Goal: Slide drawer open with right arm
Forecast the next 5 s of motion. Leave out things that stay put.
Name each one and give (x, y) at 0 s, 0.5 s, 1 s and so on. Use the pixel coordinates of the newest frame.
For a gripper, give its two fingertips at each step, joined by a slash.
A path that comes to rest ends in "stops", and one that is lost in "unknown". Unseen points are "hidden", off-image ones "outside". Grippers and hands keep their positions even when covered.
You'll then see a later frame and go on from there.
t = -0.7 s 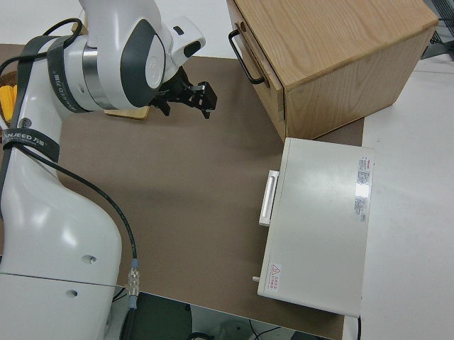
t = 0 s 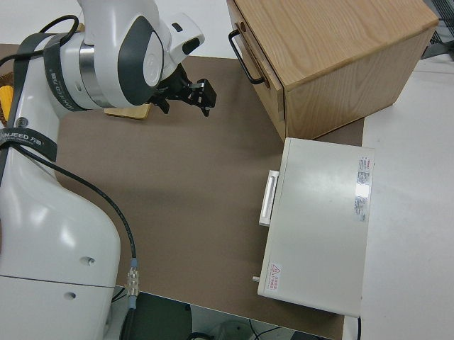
black robot gripper: (206, 115)/(166, 113) (202, 111)/(165, 114) (198, 107)/(163, 116) (196, 94)/(169, 109) (196, 75)/(181, 97) (195, 56)/(192, 86) (214, 44)/(212, 74) (235, 33)/(233, 62) (237, 36)/(237, 55) (239, 40)/(239, 48) (238, 41)/(239, 47)

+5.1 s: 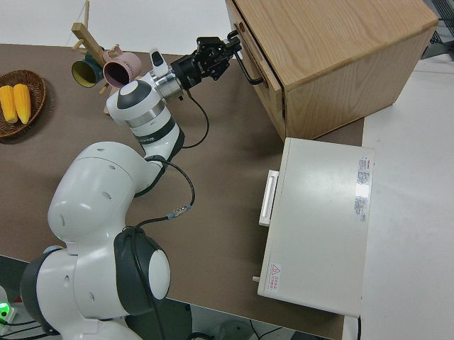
wooden drawer with black handle: (301, 39) (281, 48) (244, 66) (227, 74) (219, 78) (212, 81) stops
small green box: hidden (257, 75) (224, 90) (207, 98) (199, 102) (192, 106) stops
black robot gripper: (238, 41)/(239, 47) (218, 50)/(220, 56) (181, 68)/(184, 74) (164, 75)/(168, 84) (155, 78)/(161, 91) (147, 80)/(153, 98) (136, 88)/(143, 106) (126, 95)/(132, 114) (117, 101)/(121, 121) (122, 105)/(108, 119) (128, 110)/(95, 117)

